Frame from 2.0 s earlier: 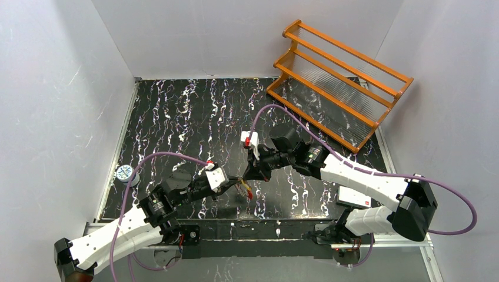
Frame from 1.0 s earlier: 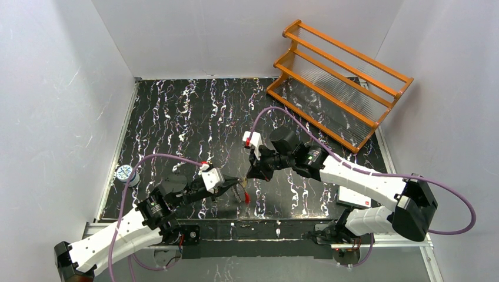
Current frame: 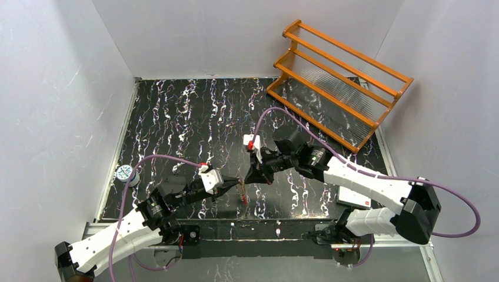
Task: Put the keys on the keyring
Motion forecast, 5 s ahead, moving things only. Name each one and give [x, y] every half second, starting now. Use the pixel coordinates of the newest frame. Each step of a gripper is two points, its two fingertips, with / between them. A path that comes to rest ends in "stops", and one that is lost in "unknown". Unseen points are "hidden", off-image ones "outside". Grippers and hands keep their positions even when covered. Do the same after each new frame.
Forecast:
keyring with red tag: [242, 193] [244, 194] [243, 195] [241, 198] [241, 205] [245, 204] [245, 201] [246, 199] stops
robot's left gripper: [240, 181]/[240, 181] [240, 181]/[240, 181] [239, 183]/[239, 183] [238, 185]/[238, 185] [240, 192]/[240, 192] [243, 193]/[243, 193] [243, 193]/[243, 193] [244, 192]/[244, 193] [230, 167]/[239, 194] [241, 180]/[242, 186] [244, 183]/[244, 183]
robot's right gripper: [244, 181]/[244, 181] [244, 181]/[244, 181] [258, 184]/[258, 184] [253, 175]/[256, 165] [251, 186]/[250, 174] [248, 193]/[245, 185] [246, 192]/[245, 187] [245, 191]/[245, 191] [245, 184]/[245, 184] stops

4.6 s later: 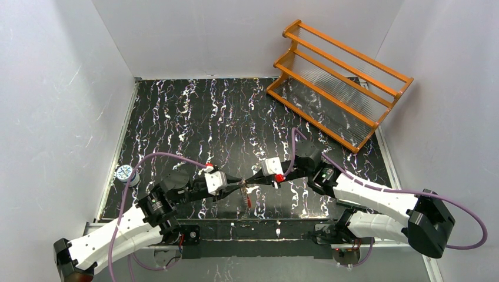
keyring with red tag: [246, 195] [247, 195] [245, 194] [239, 194] [234, 194] [230, 193] [230, 194] [231, 194] [233, 194] [236, 195] [240, 198]
robot's left gripper: [242, 182]/[243, 185] [244, 184]/[244, 184] [242, 180]/[242, 180] [233, 182]/[233, 182] [225, 181]/[225, 181] [223, 183]/[223, 183] [223, 183]/[223, 183] [224, 182]/[224, 182] [227, 183]/[227, 183] [232, 185]/[232, 185] [237, 186]/[237, 186]
robot's right gripper: [245, 182]/[245, 182] [245, 183]/[245, 183] [246, 189]/[244, 176] [246, 182]/[249, 155] [244, 181]/[255, 169] [243, 191]/[247, 185] [243, 191]/[246, 188] [244, 189]/[244, 189] [248, 175]/[248, 175] [247, 181]/[247, 181] [243, 181]/[243, 181]

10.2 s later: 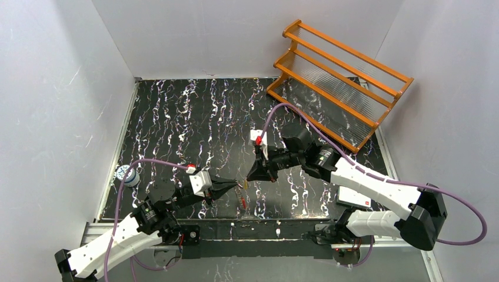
robot's right gripper: [246, 178]/[246, 178] [252, 168]/[252, 168] [248, 182]/[248, 182] [242, 181]/[242, 181] [244, 182]/[244, 182] [244, 181]/[244, 181] [243, 182]/[243, 182] [243, 183]/[243, 183] [246, 186]/[246, 186] [246, 187]/[246, 187] [243, 182]/[243, 182]

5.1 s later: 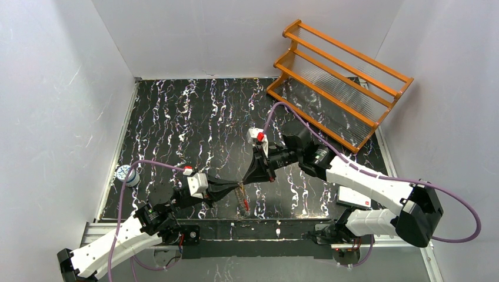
robot's right gripper: [242, 181]/[242, 181] [243, 179]/[243, 179] [244, 179]/[244, 179] [246, 182]/[246, 182] [244, 182]/[244, 182] [243, 180]/[243, 180] [244, 181]/[244, 181] [244, 183]/[244, 183] [246, 184]/[246, 184] [252, 181]/[253, 180] [255, 182]/[256, 166]

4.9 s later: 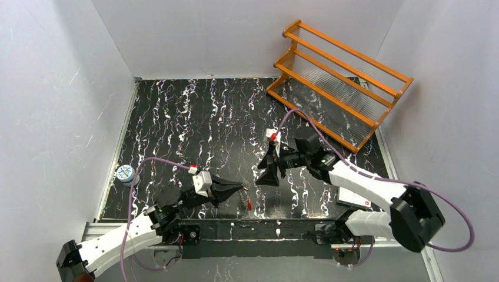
keyring with red tag: [246, 199] [247, 200] [247, 201] [247, 201] [252, 202] [254, 200] [257, 201] [253, 199] stops
robot's left gripper: [243, 185]/[243, 185] [244, 186]/[244, 186] [244, 187]/[244, 187] [243, 181]/[245, 187] [234, 167]/[243, 192] [238, 174]/[244, 201] [248, 186]/[249, 191] [246, 181]/[247, 184] [250, 182]/[251, 185] stops
robot's right gripper: [255, 182]/[257, 168] [251, 187]/[249, 175] [247, 191]/[244, 182] [244, 186]/[244, 186] [252, 189]/[252, 189] [256, 191]/[256, 191] [256, 190]/[256, 190] [255, 185]/[255, 185] [251, 181]/[251, 181] stops

